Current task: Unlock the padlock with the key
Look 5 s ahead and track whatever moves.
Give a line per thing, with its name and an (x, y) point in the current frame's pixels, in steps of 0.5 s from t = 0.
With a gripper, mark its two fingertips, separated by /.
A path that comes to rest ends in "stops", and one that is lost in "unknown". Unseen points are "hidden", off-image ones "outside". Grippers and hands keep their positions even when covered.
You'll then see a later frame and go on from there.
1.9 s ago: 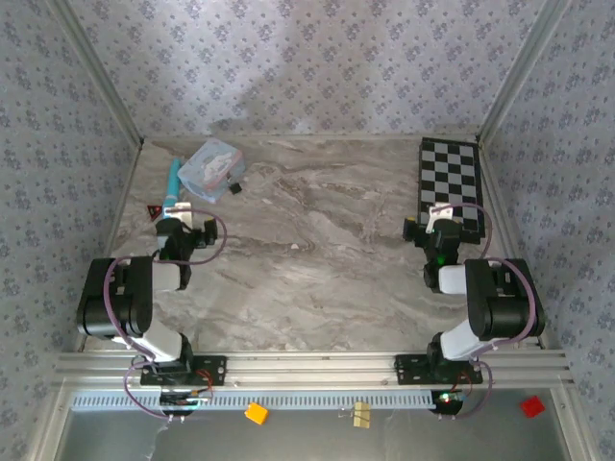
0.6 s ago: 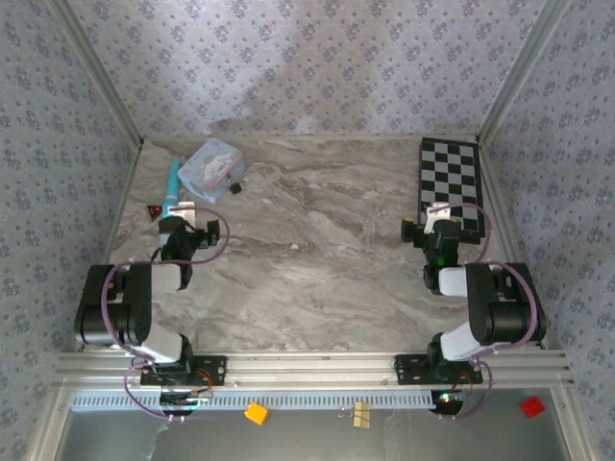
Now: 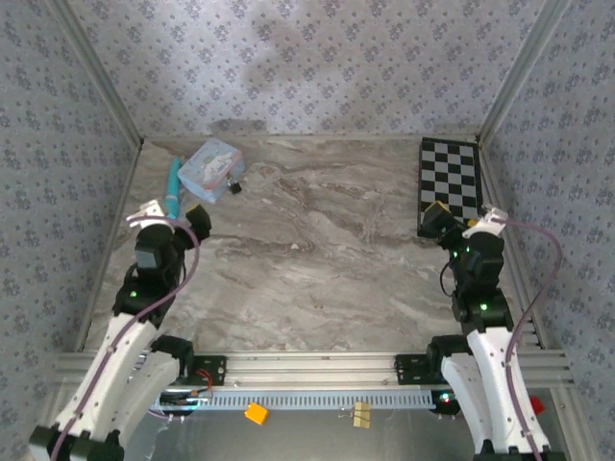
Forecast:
small silver key: (314, 309) (314, 309) hidden hidden hidden hidden hidden hidden hidden hidden (319, 262)
robot's left gripper: (162, 223)/(195, 208) (205, 268)/(232, 255) (230, 272)/(256, 262) (235, 271)/(260, 261) (235, 271)/(260, 261) (235, 271)/(260, 260) (235, 271)/(260, 260) (233, 271)/(258, 260) (234, 275)/(260, 263) (255, 265)/(280, 257) (294, 255)/(309, 256)
robot's right gripper: (437, 204)/(467, 221) (356, 256)/(389, 258) (317, 294)/(346, 291) (309, 301)/(324, 300) (313, 305)/(323, 304) (315, 305)/(323, 304) (313, 307)/(323, 305) (315, 310)/(321, 308) (322, 307)/(322, 307) (325, 283)/(325, 283) (324, 268)/(324, 268)

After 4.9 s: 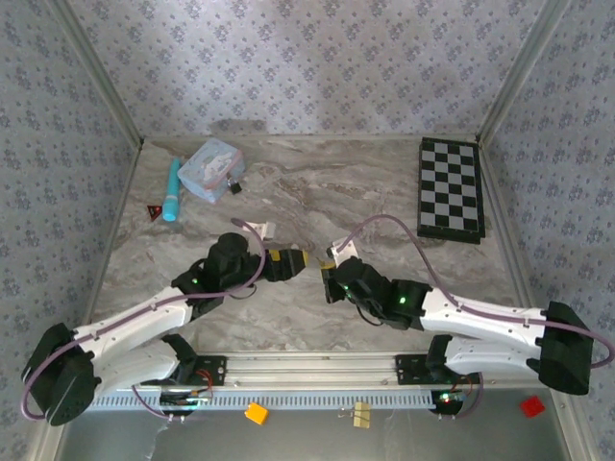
small silver key: (320, 262) (317, 263) (314, 264) (313, 262) (313, 255) (315, 251) (318, 252) (320, 253) (320, 251) (321, 248) (327, 250)
robot's left gripper: (289, 256)/(307, 256) (306, 252)/(315, 253) (311, 256)/(315, 257) (312, 256)/(312, 256) (305, 244)/(305, 244) (313, 243)/(313, 243) (317, 244)/(317, 244) (319, 247)/(320, 247) (320, 246)/(320, 246) (312, 244)/(322, 246) (265, 228)/(286, 223)
robot's right gripper: (325, 269)/(325, 269) (319, 269)/(319, 268) (318, 268)/(318, 268) (316, 268)/(320, 266) (331, 264)/(341, 261) (325, 255)/(332, 250) (319, 258)/(323, 253) (320, 256)/(323, 253) (322, 255)/(322, 254) (324, 254)/(324, 253) (332, 252)/(332, 252)

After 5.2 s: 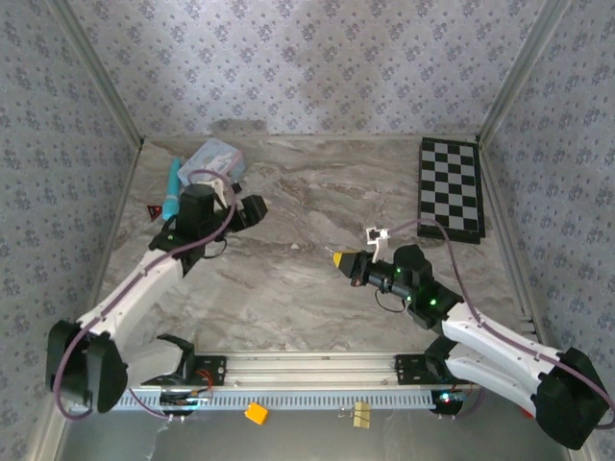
light blue tin box: (211, 170) (211, 170) (211, 170) (210, 168) (208, 167) (206, 165) (205, 164) (210, 167) (249, 188) (291, 222) (302, 237)
small silver key: (331, 252) (335, 252) (340, 256) (341, 257) (342, 258) (342, 258) (343, 258) (343, 259) stops
robot's left gripper: (240, 214)/(263, 204) (229, 207)/(248, 196) (226, 195)/(240, 187) (224, 197)/(238, 190) (229, 189)/(240, 182) (228, 185)/(236, 180) (229, 182)/(233, 180) (231, 182)/(233, 180) (264, 213)/(265, 212) (300, 260)/(301, 260) (293, 271)/(296, 271)
robot's right gripper: (335, 255)/(335, 255) (340, 256)/(340, 256) (345, 261)/(345, 261) (346, 262)/(346, 262) stops

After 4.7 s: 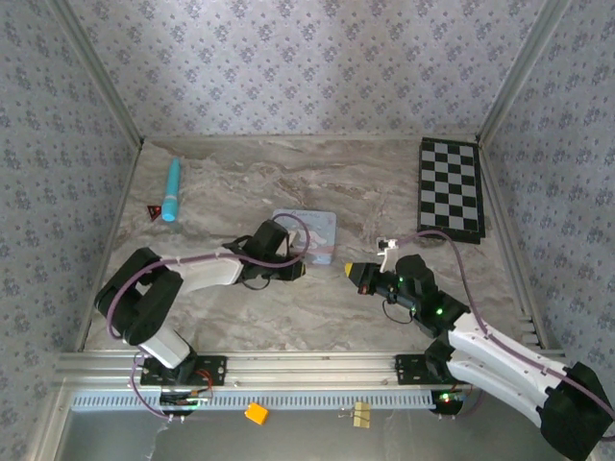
small silver key: (342, 263) (341, 264) (339, 264) (336, 267) (333, 270) (331, 273) (322, 276) (316, 276) stops
robot's left gripper: (298, 270)/(299, 270) (288, 272)/(294, 273) (288, 264)/(299, 266) (292, 261)/(299, 262) (293, 261)/(296, 260) (297, 262)/(299, 260) (302, 260)/(304, 257) (308, 259)/(310, 257) stops
robot's right gripper: (347, 266)/(347, 266) (345, 267)/(345, 267) (344, 266)/(345, 266) (344, 266)/(345, 266) (344, 266)/(345, 266) (335, 277)/(336, 277) (327, 280)/(327, 281) (320, 279)/(320, 279) (320, 277)/(321, 277) stops

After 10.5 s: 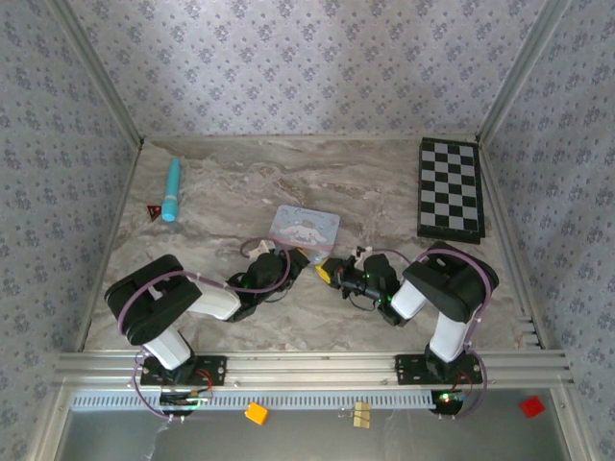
robot's right gripper: (317, 265)/(317, 266) (314, 270)/(314, 270) (310, 271)/(310, 271) (312, 271)/(312, 271) (315, 266)/(315, 266) (315, 264)/(317, 268) (319, 266)/(331, 270) (342, 278)/(360, 277) (341, 284)/(360, 278) (328, 304)/(343, 287) (322, 297)/(335, 280)

